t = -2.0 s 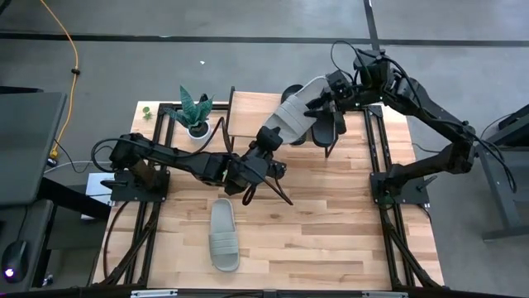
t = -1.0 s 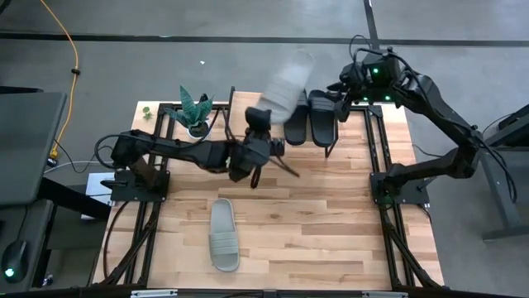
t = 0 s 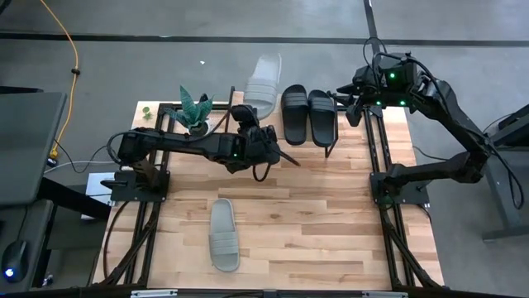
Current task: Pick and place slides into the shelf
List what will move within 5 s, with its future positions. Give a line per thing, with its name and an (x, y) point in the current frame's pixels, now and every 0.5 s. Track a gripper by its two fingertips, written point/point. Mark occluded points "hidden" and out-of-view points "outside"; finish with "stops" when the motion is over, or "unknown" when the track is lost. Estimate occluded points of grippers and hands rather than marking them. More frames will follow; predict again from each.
light grey slide sandal: (263, 86) (258, 91) (259, 97) (260, 103) (260, 108) (267, 109) (272, 111) (275, 113) stops
black slide sandal: (294, 114) (294, 114) (294, 114) (294, 114) (294, 114) (296, 115) (299, 116) (302, 119) (305, 121) stops
black slide sandal: (322, 118) (322, 118) (322, 118) (322, 118) (322, 118) (324, 118) (326, 119) (329, 122) (332, 124) stops
robot's left gripper: (255, 109)/(256, 110) (253, 110)/(254, 112) (253, 115)/(253, 116) (255, 120)/(256, 122) (257, 123)/(257, 124) (265, 130)/(266, 131) (273, 134)/(273, 135) (274, 136)/(274, 138) (273, 133)/(275, 141) (277, 138)/(279, 147) (276, 138)/(277, 148)
robot's right gripper: (332, 98)/(336, 92) (330, 104)/(332, 97) (330, 104)/(332, 97) (329, 107)/(331, 100) (326, 118)/(328, 111) (324, 121)/(326, 114) stops

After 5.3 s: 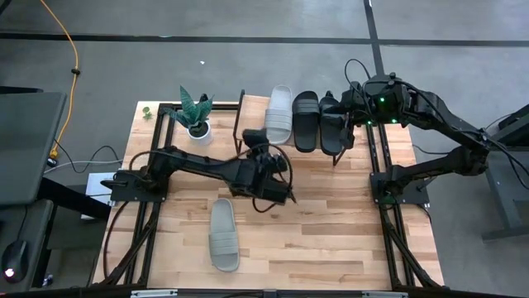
robot's left gripper: (265, 129)/(266, 139) (254, 116)/(258, 129) (232, 100)/(240, 115) (235, 124)/(237, 142) (234, 140)/(232, 159) (232, 139)/(230, 158) (232, 139)/(230, 158) (232, 139)/(230, 158) (232, 139)/(230, 158) (232, 143)/(231, 161) (230, 144)/(228, 162)
robot's right gripper: (321, 120)/(323, 113) (321, 123)/(323, 116) (303, 129)/(304, 122) (287, 152)/(286, 145) (268, 190)/(265, 183) (252, 214)/(248, 208) (242, 223)/(238, 218) (239, 231)/(236, 226) (237, 232)/(234, 227) (240, 201)/(238, 195) (252, 172)/(251, 165)

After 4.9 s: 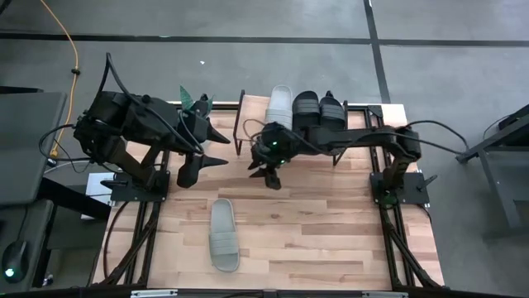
robot's left gripper: (230, 144)/(228, 162) (233, 149)/(231, 167) (235, 178)/(233, 186) (232, 197)/(230, 207) (231, 214)/(228, 226) (226, 231)/(224, 243) (225, 236)/(224, 248) (223, 254)/(221, 266) (223, 259)/(222, 271) (227, 268)/(227, 276) (228, 273)/(226, 281)
robot's right gripper: (249, 177)/(248, 170) (271, 149)/(272, 141) (294, 134)/(295, 126) (295, 135)/(296, 127) (296, 135)/(297, 128) (296, 133)/(298, 126) (296, 133)/(298, 126) (297, 129)/(299, 121) (298, 129)/(300, 122) (300, 131)/(301, 124) (295, 137)/(297, 130)

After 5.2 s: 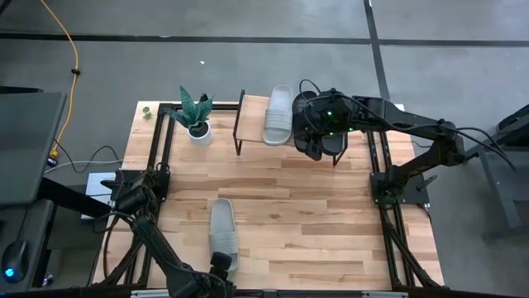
light grey slide sandal: (224, 235) (224, 235) (224, 235) (224, 235) (223, 232) (221, 228) (221, 225) (221, 222) (229, 223) (250, 226) (258, 199)
robot's left gripper: (226, 280)/(223, 287) (234, 272)/(232, 280) (228, 255)/(227, 262) (230, 248)/(228, 262) (229, 241)/(228, 253) (229, 235)/(228, 244) (230, 231)/(230, 238) (228, 232)/(228, 232) (234, 227)/(234, 227) (254, 224)/(254, 224) (260, 204)/(260, 204)
robot's right gripper: (294, 138)/(295, 131) (294, 138)/(295, 131) (294, 139)/(295, 132) (294, 139)/(295, 132) (293, 141)/(294, 134) (293, 142)/(294, 135) (293, 149)/(293, 142) (292, 147)/(292, 140) (291, 138)/(293, 131) (295, 137)/(297, 129) (297, 135)/(299, 128)

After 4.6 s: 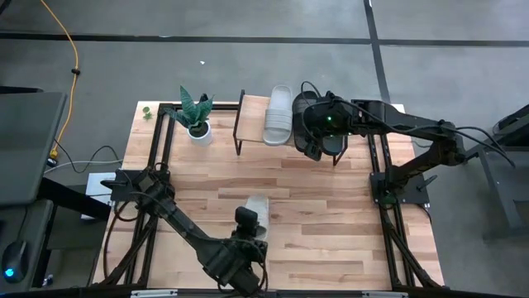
light grey slide sandal: (255, 227) (258, 192) (260, 157) (254, 124) (255, 113) (257, 108) (259, 103) (258, 97) (260, 94) (260, 87) (260, 99)
robot's left gripper: (257, 223)/(257, 223) (260, 197)/(260, 197) (261, 162)/(261, 162) (258, 124)/(258, 124) (250, 107)/(250, 107) (257, 97)/(257, 97) (263, 93)/(263, 93) (260, 87)/(260, 87) (265, 80)/(265, 80) (261, 68)/(261, 68) (262, 89)/(262, 89)
robot's right gripper: (296, 135)/(298, 128) (297, 135)/(299, 128) (297, 135)/(299, 128) (298, 136)/(300, 129) (297, 135)/(299, 128) (295, 134)/(297, 127) (295, 134)/(297, 126) (297, 127)/(299, 119) (293, 126)/(294, 119) (288, 116)/(290, 110) (287, 123)/(289, 118)

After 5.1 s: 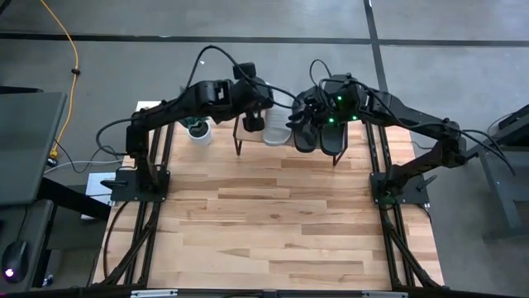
robot's left gripper: (262, 92)/(262, 92) (259, 97)/(259, 97) (263, 103)/(263, 103) (257, 98)/(257, 98) (259, 104)/(259, 104) (260, 109)/(260, 109) (258, 110)/(258, 110) (261, 104)/(261, 104) (260, 111)/(260, 111) stops
robot's right gripper: (286, 124)/(288, 119) (286, 125)/(288, 119) (287, 122)/(289, 116) (290, 117)/(292, 112) (290, 117)/(292, 112) (290, 117)/(292, 112) (293, 109)/(296, 105) (290, 95)/(291, 94) (279, 90)/(282, 90) (272, 84)/(273, 87) (275, 83)/(277, 86)

